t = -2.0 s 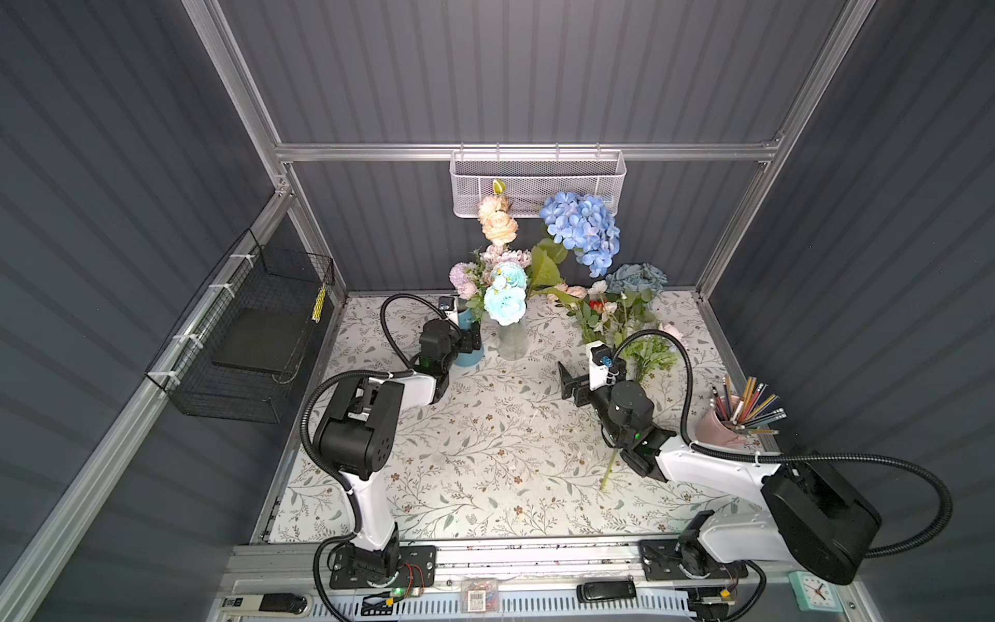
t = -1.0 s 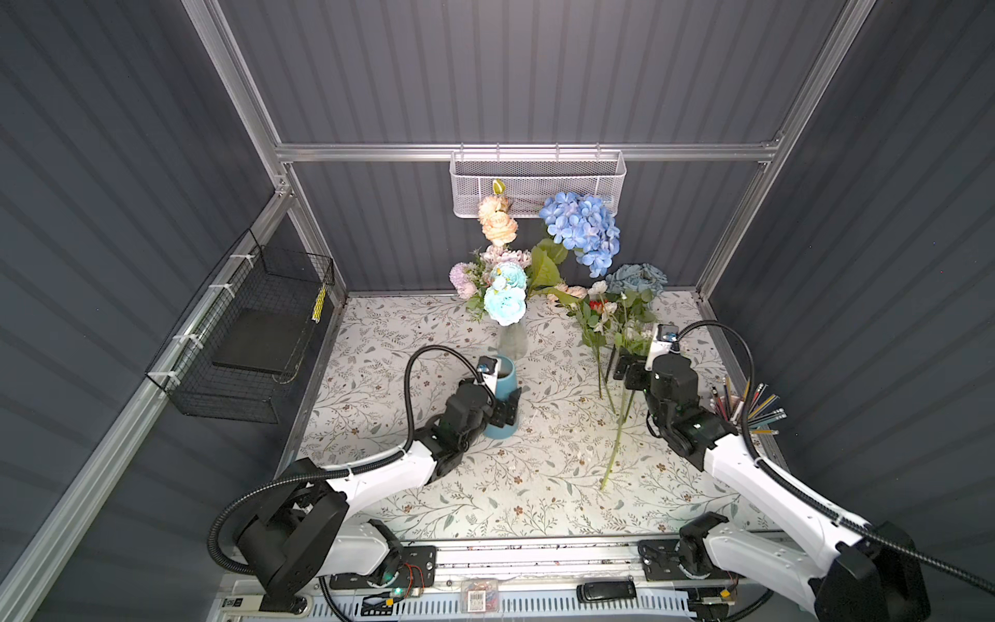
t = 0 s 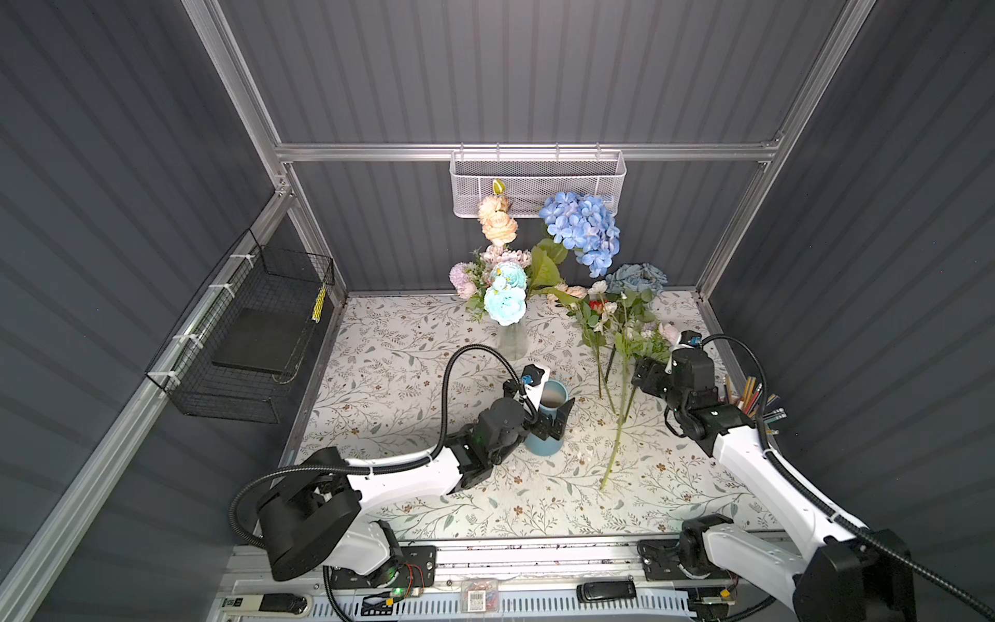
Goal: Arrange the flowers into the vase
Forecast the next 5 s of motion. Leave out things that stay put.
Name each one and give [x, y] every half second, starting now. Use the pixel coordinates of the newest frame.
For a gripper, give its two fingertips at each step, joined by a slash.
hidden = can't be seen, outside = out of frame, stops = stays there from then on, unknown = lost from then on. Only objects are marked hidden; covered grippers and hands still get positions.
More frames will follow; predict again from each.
long white poppy stem: [622, 378] [622, 378] [622, 378] [622, 369] [625, 357] [651, 302] [691, 226] [632, 183] [579, 185] [527, 275] [504, 318]
robot's left gripper: [536, 379]/[573, 400] [520, 363]/[561, 383] [473, 337]/[513, 342] [462, 341]/[499, 341] [463, 341]/[498, 339] [454, 338]/[486, 332] [460, 343]/[490, 336] [469, 354]/[496, 346] stops
robot's right gripper: [639, 361]/[672, 373] [621, 367]/[638, 373] [622, 381]/[632, 385] [624, 384]/[625, 384] [629, 375]/[630, 375] [646, 349]/[647, 350] [674, 301]/[675, 301] [621, 268]/[622, 267] [578, 260]/[579, 259] [540, 318]/[541, 317] [534, 351]/[535, 350]

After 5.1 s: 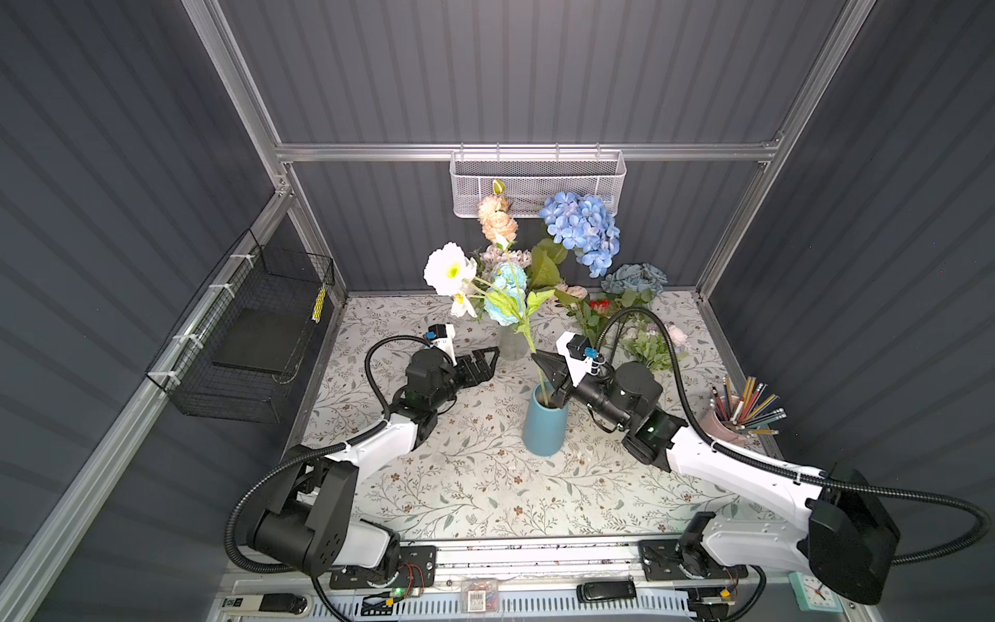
robot's left gripper: [471, 357]/[498, 350] [485, 358]/[511, 361] [510, 346]/[536, 355] [505, 334]/[532, 342] stops
robot's right gripper: [533, 354]/[534, 353] [531, 362]/[532, 361] [528, 376]/[535, 368] [532, 378]/[549, 360] [576, 355]/[599, 344] [596, 361]/[615, 361] [586, 355]/[598, 354] [585, 357]/[598, 356] [586, 362]/[600, 360] [583, 366]/[597, 366] [575, 354]/[588, 354]

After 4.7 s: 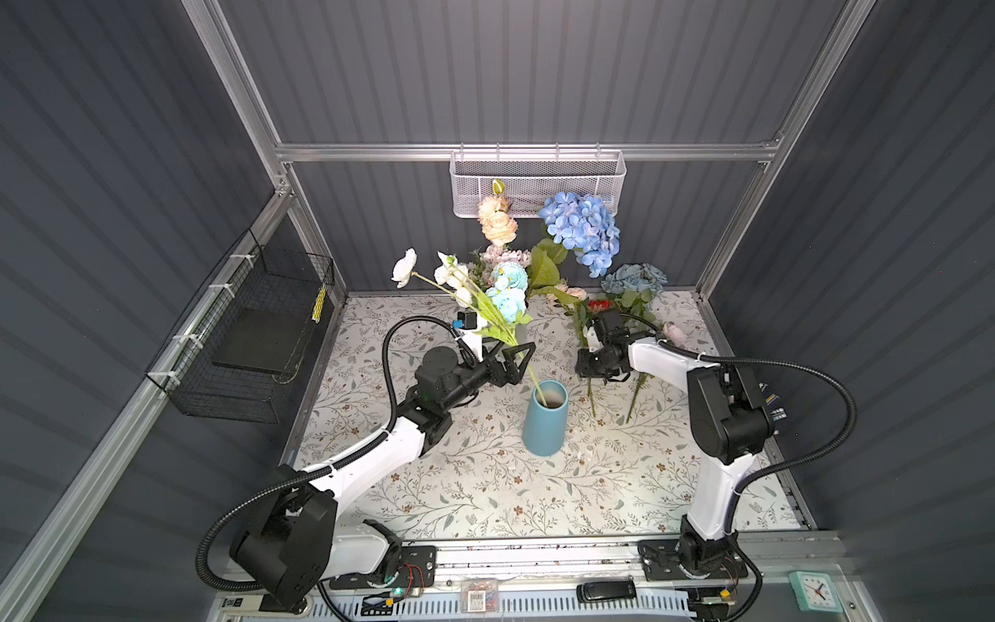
pale peach peony stem: [581, 337] [581, 337] [581, 337] [584, 334] [602, 324] [637, 306] [666, 254] [606, 213] [562, 235] [532, 280] [515, 313]
robot's right gripper: [576, 370]/[588, 370] [576, 345]/[588, 346] [579, 360]/[586, 360] [583, 363]/[584, 363] [593, 352]/[595, 352] [624, 348]/[625, 349] [648, 316]/[649, 316] [591, 298]/[592, 297] [545, 318]/[546, 317] [539, 348]/[540, 347] [538, 368]/[539, 367]

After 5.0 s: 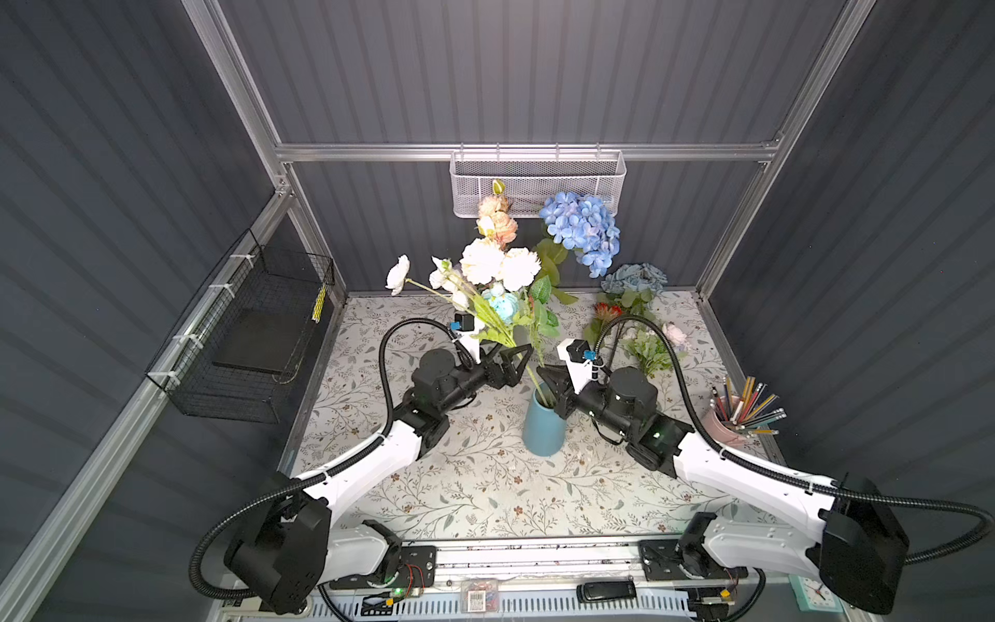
red sunflower stem: [600, 342] [600, 342] [600, 342] [600, 342] [600, 342] [600, 342] [600, 342] [600, 342] [599, 342] [617, 327] [639, 307]
robot's right gripper: [538, 368]/[539, 367] [540, 377]/[542, 375] [536, 387]/[547, 377] [548, 377]/[568, 360] [596, 354]/[619, 351] [593, 357]/[612, 361] [591, 353]/[605, 357] [588, 361]/[600, 365] [595, 362]/[596, 362] [610, 353]/[610, 353] [630, 340]/[631, 340]

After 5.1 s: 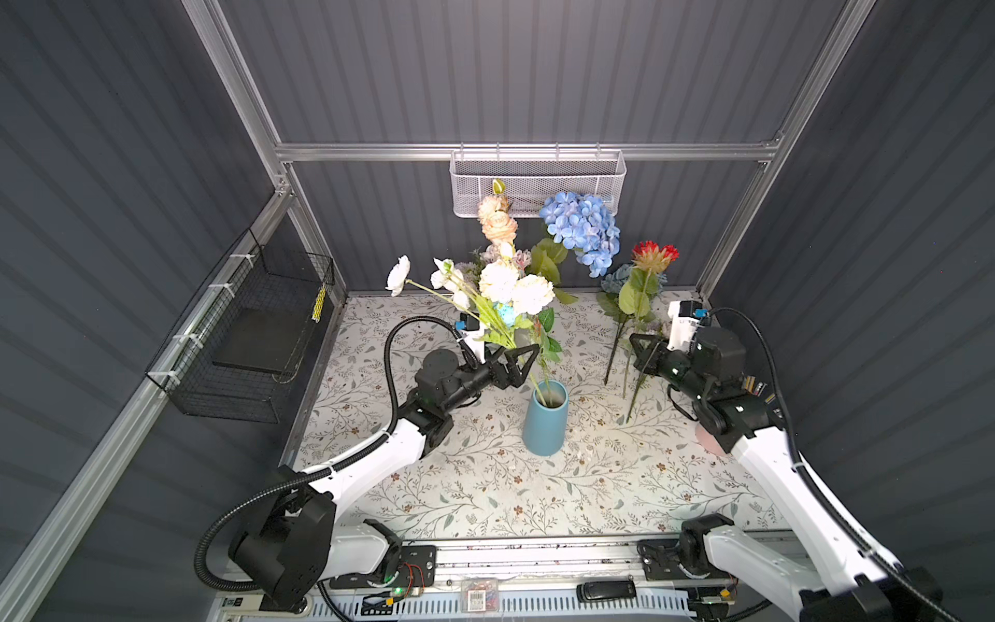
red sunflower stem: [644, 303] [607, 297] [560, 302] [529, 319] [532, 334] [539, 348] [543, 354] [547, 359] [550, 366] [550, 378] [550, 384]
robot's left gripper: [512, 339]/[539, 348] [512, 339]/[539, 348] [512, 339]/[539, 348] [512, 340]/[539, 349] [511, 341]/[538, 349] [501, 346]/[532, 360] [508, 359]/[536, 374] [520, 343]/[546, 359] [520, 340]/[547, 356] [518, 367]/[544, 380] [518, 369]/[544, 380]
robot's right gripper: [632, 337]/[633, 337] [612, 332]/[612, 332] [549, 351]/[549, 350] [534, 356]/[534, 356] [533, 376]/[534, 375] [547, 383]/[548, 382] [548, 388]/[548, 388] [546, 392]/[547, 391] [547, 401]/[557, 388] [557, 394]/[571, 379] [591, 373]/[611, 361]

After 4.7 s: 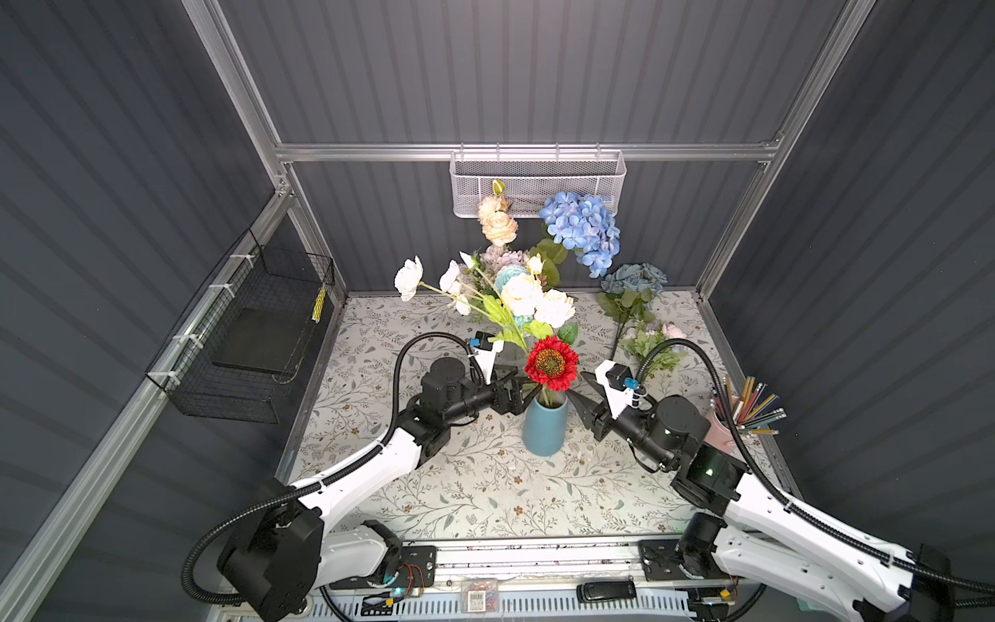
pink and lilac mixed bouquet: [651, 361] [651, 361] [651, 361] [651, 361] [651, 361] [651, 361] [648, 360] [657, 344] [669, 316] [641, 311] [616, 307]
robot's left gripper: [518, 370]/[544, 382] [515, 363]/[541, 375] [503, 362]/[531, 369] [485, 366]/[518, 373] [469, 380]/[505, 387] [469, 389]/[504, 399] [484, 391]/[518, 406] [512, 389]/[545, 408] [518, 360]/[553, 379] [517, 349]/[554, 364] [510, 346]/[548, 357]
robot's right gripper: [565, 389]/[581, 373] [605, 363]/[628, 355] [628, 337]/[648, 342] [610, 352]/[628, 357] [636, 391]/[657, 401] [631, 375]/[649, 385] [634, 380]/[637, 381] [642, 365]/[644, 365] [647, 344]/[649, 344] [603, 351]/[603, 351] [580, 347]/[581, 346]

